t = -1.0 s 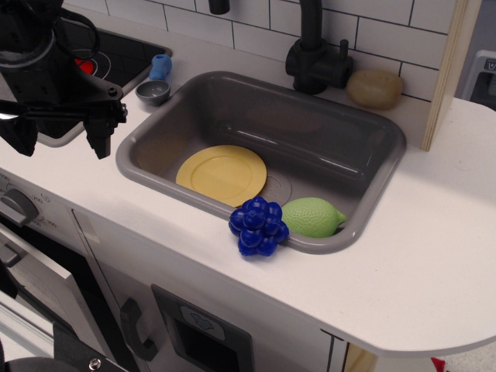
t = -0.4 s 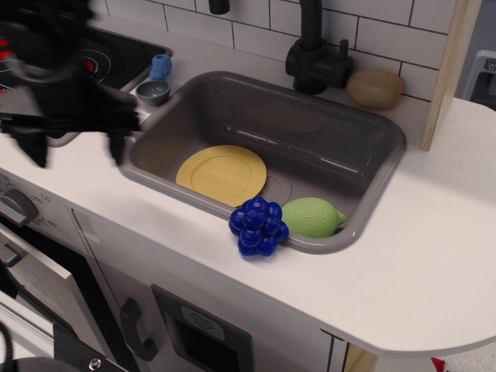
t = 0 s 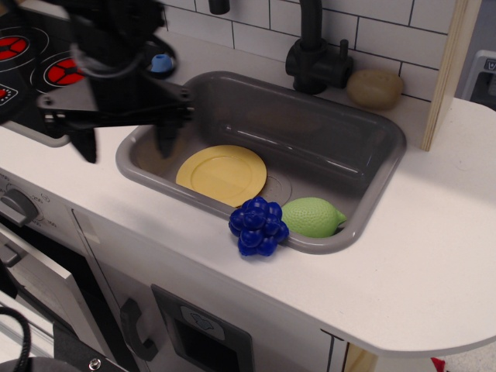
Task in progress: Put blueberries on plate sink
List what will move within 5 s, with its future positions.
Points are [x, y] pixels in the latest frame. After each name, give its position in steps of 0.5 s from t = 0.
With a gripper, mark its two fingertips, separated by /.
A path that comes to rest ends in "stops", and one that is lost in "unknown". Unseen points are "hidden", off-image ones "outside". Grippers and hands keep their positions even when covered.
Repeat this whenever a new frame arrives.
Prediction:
blue toy blueberry cluster: [258, 227] [258, 227] [258, 227] [246, 230] [242, 233] [240, 226] [239, 219] [228, 157] [215, 140] [210, 154] [216, 152]
black robot gripper: [91, 162]/[166, 156] [146, 182]/[221, 176] [200, 202]/[276, 196] [198, 228]/[274, 226] [206, 239]/[280, 236] [207, 232]/[276, 229] [208, 226]/[273, 223] [197, 168]/[261, 158] [188, 149]/[243, 139] [186, 161]/[235, 154] [193, 159]/[241, 151]

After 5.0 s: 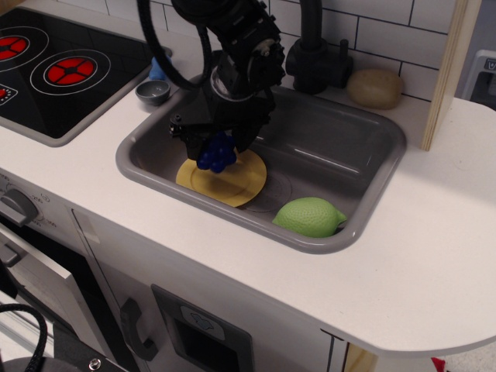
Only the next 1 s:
blue toy blueberry cluster: [216, 152] [212, 160] [211, 160]
black robot gripper: [193, 159]/[241, 151] [191, 157]/[242, 147] [195, 125]/[253, 109]

